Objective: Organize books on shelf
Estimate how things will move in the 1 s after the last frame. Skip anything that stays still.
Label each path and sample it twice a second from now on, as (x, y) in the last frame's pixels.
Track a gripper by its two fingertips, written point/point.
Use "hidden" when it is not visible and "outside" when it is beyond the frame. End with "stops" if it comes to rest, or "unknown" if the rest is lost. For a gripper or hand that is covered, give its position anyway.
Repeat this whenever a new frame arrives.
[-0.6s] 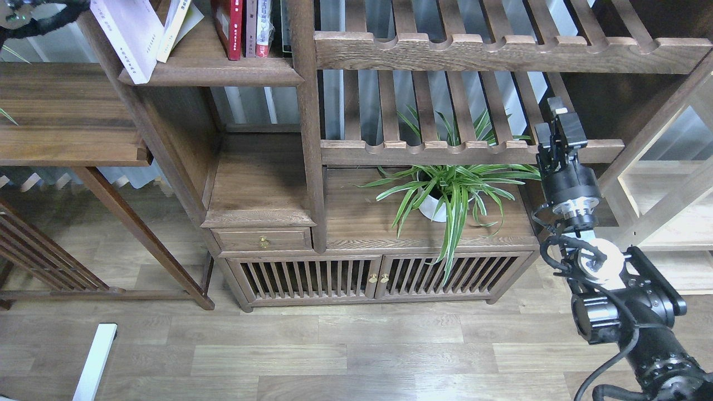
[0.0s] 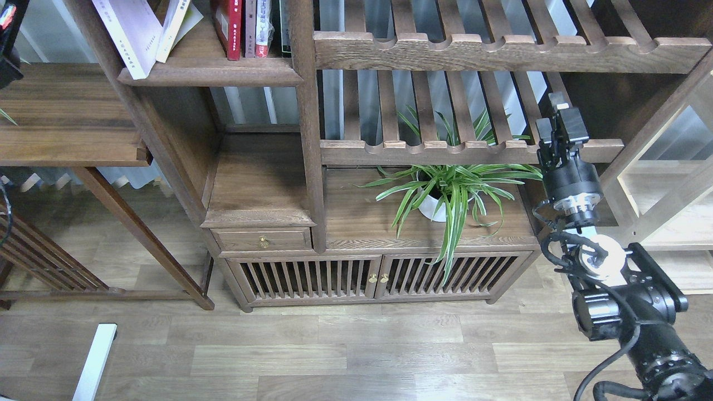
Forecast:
robot's right gripper: (568, 108)/(524, 115) (567, 87)/(515, 96) (552, 72)/(499, 81)

